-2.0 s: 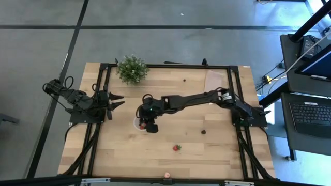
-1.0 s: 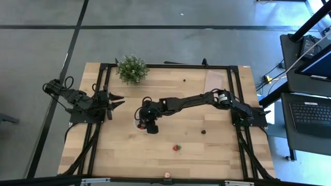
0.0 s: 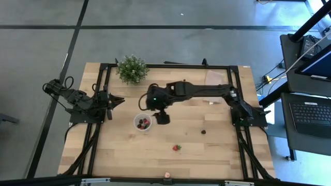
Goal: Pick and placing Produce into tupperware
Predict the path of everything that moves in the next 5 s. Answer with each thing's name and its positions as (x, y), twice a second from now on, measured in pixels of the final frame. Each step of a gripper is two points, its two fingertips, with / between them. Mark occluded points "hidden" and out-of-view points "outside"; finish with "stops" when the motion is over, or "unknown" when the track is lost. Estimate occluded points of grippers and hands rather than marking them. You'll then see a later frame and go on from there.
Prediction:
dark blackberry: (203, 132) (203, 132) hidden hidden hidden hidden hidden (158, 100) hidden hidden hidden
robot's right gripper: (153, 116)/(151, 106) (180, 123)/(179, 113) (204, 132)/(204, 122) (203, 139)/(203, 130) (204, 138)/(204, 129) (203, 137)/(204, 129) (203, 134)/(203, 131) (172, 118)/(173, 114) (144, 101)/(144, 97) (140, 116)/(140, 112) (146, 121)/(146, 117)

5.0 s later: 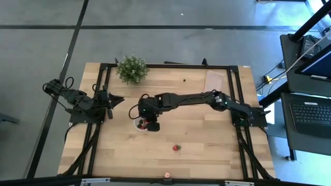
robot's right gripper: (146, 121)/(146, 117) (144, 121)/(144, 117) (144, 121)/(144, 117) (144, 121)/(144, 117) (144, 122)/(144, 116) (145, 114)/(145, 106) (161, 91)/(162, 84) (171, 80)/(174, 74) (179, 76)/(183, 73) (183, 78)/(188, 76) (181, 83)/(186, 79)

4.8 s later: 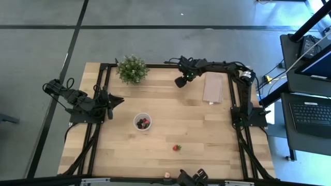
robot's right gripper: (181, 82)/(186, 79) (181, 80)/(186, 77) (181, 80)/(185, 77) (182, 83)/(186, 80) (183, 83)/(186, 81) (184, 83)/(186, 82) (184, 83)/(185, 82) (169, 86)/(170, 85) (147, 104)/(147, 102) (143, 117)/(143, 115) (146, 125)/(146, 123)

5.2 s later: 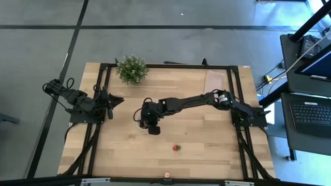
robot's right gripper: (146, 125)/(145, 122) (145, 125)/(145, 122) (143, 125)/(142, 116) (154, 121)/(152, 112) (172, 139)/(169, 129) (175, 150)/(174, 141) (177, 155)/(176, 145) (175, 154)/(173, 145) (174, 152)/(174, 146) (174, 149)/(174, 144) (141, 128)/(141, 123)

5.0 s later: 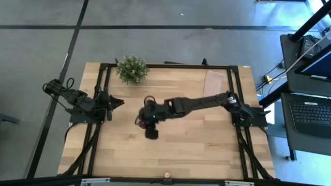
robot's left gripper: (124, 101)/(124, 103) (124, 102)/(124, 102) (124, 102)/(124, 102) (124, 101)/(124, 103) (124, 99)/(125, 101) (123, 95)/(124, 98) (123, 88)/(124, 91) (122, 75)/(124, 77) (118, 73)/(119, 74) (118, 76)/(118, 77) (123, 82)/(123, 82)
robot's right gripper: (141, 128)/(141, 123) (140, 124)/(140, 119) (142, 127)/(143, 121) (145, 125)/(146, 118) (154, 106)/(154, 97) (182, 80)/(184, 73) (195, 80)/(199, 74) (208, 68)/(213, 63) (213, 73)/(217, 68) (217, 77)/(221, 73) (216, 81)/(220, 77)

